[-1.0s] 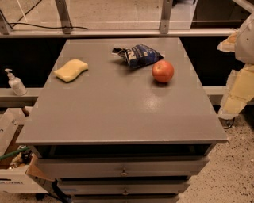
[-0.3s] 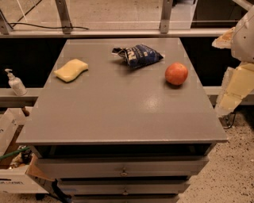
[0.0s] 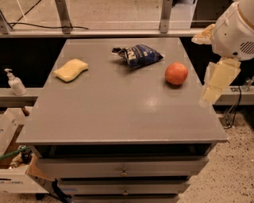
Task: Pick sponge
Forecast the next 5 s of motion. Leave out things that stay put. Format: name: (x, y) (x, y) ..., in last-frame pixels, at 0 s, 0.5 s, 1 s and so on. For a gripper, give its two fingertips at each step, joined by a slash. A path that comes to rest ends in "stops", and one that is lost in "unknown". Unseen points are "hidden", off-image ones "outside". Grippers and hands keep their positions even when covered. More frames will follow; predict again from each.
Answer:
robot gripper: (204, 105)/(192, 40) (179, 94)/(164, 36) (157, 85)/(143, 33) (133, 82)/(126, 32) (112, 78)/(110, 31) (97, 78)/(100, 35) (82, 77)/(90, 40) (76, 77)/(87, 44) (70, 76)/(83, 48) (72, 76)/(82, 54) (75, 75)/(80, 59)

